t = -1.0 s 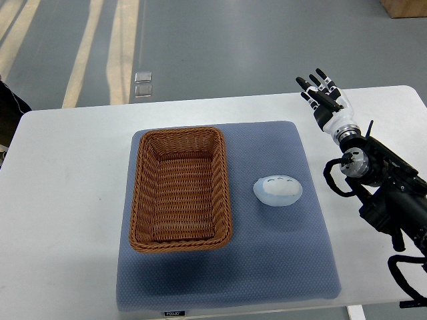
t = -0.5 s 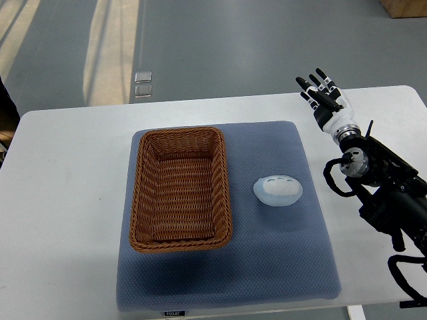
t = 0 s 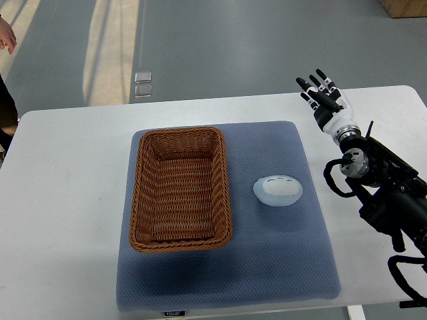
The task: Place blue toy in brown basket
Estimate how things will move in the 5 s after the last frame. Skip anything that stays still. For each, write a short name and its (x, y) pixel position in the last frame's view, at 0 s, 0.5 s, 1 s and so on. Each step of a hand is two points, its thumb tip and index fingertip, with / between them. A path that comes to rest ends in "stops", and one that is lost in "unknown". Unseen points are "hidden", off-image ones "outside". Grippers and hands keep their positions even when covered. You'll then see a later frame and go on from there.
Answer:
light blue plush toy: (278, 191) (278, 191) (278, 191) (278, 191) (278, 191) (278, 191) (278, 191) (280, 190) (281, 184) (247, 148) (212, 130)
white and black robot hand: (298, 79)/(318, 70) (298, 77)/(318, 67) (327, 48)/(350, 27) (305, 85)/(292, 37) (310, 145)/(277, 109) (305, 188)/(265, 157) (290, 209)/(252, 178) (287, 207)/(258, 180) (278, 194)/(262, 169) (245, 157)/(229, 131) (210, 139)/(194, 112)

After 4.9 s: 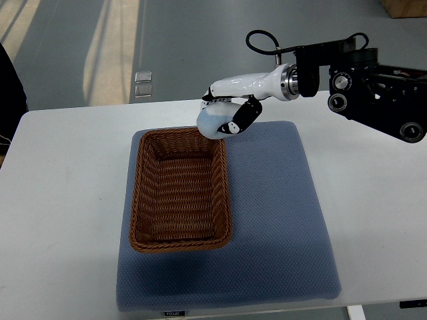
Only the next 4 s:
light blue plush toy: (220, 121) (182, 163) (174, 178) (168, 204) (172, 220) stops
white and black robot hand: (220, 129)/(203, 102) (179, 172)/(164, 146) (175, 185)/(158, 156) (185, 179)/(158, 142) (194, 113)/(183, 63) (231, 66)/(240, 26) (281, 57)/(302, 37) (299, 63)/(321, 53) (306, 68)/(326, 61)

